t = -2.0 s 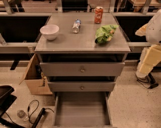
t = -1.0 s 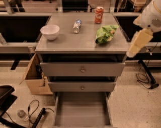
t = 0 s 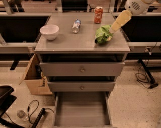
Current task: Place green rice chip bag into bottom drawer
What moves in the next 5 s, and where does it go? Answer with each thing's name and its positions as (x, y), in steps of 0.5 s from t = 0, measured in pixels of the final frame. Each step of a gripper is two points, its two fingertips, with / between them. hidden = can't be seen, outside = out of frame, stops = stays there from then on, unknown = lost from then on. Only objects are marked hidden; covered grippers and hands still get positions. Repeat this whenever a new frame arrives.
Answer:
green rice chip bag: (105, 34) (105, 34) (105, 34) (105, 34) (105, 34) (105, 34) (105, 34) (106, 33) (111, 30) (131, 25) (155, 22)
robot gripper with yellow fingers: (111, 32)/(127, 10) (106, 32)/(124, 12) (97, 32)/(117, 16) (89, 34)/(114, 21) (88, 35)/(112, 25) (92, 36)/(110, 28) (97, 36)/(106, 31) (99, 34)/(107, 29) (106, 30)/(112, 25) (127, 25)/(133, 20) (155, 21)/(158, 17)

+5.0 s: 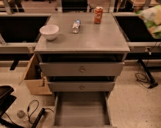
green rice chip bag: (155, 22) (158, 47) (160, 71) (159, 79) (153, 84) (134, 97) (119, 102) (109, 103) (103, 104) (98, 104) (98, 104)
robot gripper with yellow fingers: (155, 21)/(158, 17) (158, 46)/(160, 41) (160, 70)/(160, 65) (159, 79)/(160, 75) (154, 84)/(155, 80) (134, 96)/(135, 93) (119, 101)/(120, 98) (109, 102)/(110, 100) (103, 103)/(104, 101) (99, 104)/(100, 102) (99, 104)/(100, 102)

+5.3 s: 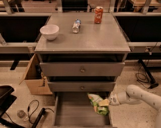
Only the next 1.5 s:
green rice chip bag: (98, 104) (96, 112) (95, 115) (95, 115)
robot gripper with yellow fingers: (99, 104)/(100, 102) (97, 105)/(98, 101) (96, 105)/(97, 101) (96, 106)/(97, 101)

